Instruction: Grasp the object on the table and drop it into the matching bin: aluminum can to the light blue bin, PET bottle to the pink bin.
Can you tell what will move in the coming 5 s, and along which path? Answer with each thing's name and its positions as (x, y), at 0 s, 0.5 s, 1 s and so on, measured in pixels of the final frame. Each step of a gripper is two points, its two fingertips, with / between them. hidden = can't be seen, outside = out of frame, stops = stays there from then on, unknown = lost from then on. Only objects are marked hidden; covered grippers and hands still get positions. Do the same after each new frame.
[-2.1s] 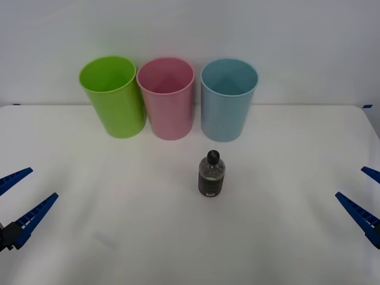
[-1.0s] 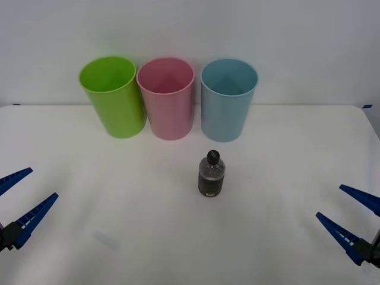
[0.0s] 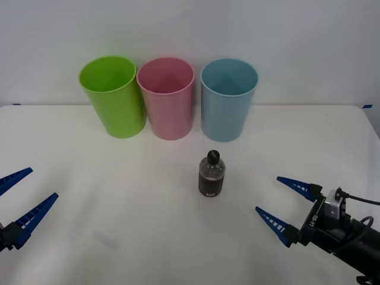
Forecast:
PET bottle with black cap: (211, 175) (211, 175) (211, 175) (211, 175) (211, 175) (211, 175) (213, 175) (216, 172) (228, 160) (242, 132) (257, 104)
robot's right gripper: (257, 206)/(277, 179) (234, 198)/(255, 172) (218, 190)/(240, 166) (204, 184)/(228, 161) (197, 181)/(221, 158) (196, 178)/(216, 159) (202, 170)/(208, 165) (204, 168)/(210, 163) (214, 160)/(220, 155) (229, 140)/(236, 135) (248, 106)/(254, 102)

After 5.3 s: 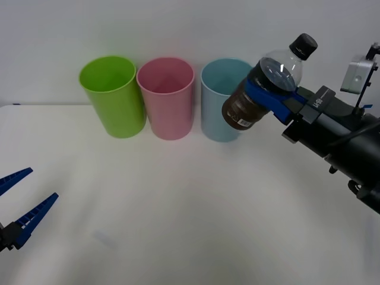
PET bottle with black cap: (267, 85) (235, 54) (188, 40) (165, 31) (160, 31) (160, 40) (160, 83) hidden hidden hidden hidden
robot's right gripper: (250, 78)/(256, 75) (223, 47)/(229, 45) (178, 31)/(185, 29) (154, 24)/(161, 23) (150, 24)/(158, 23) (144, 25)/(169, 22) (147, 25)/(180, 21) (168, 50)/(200, 38) (211, 95)/(240, 76) (261, 144)/(287, 117) (294, 188)/(318, 155)

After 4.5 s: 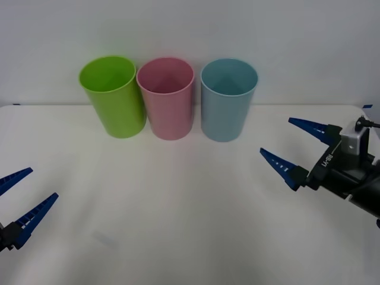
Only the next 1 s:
robot's right gripper: (263, 147)/(290, 120) (295, 190)/(319, 157) (304, 214)/(325, 180)

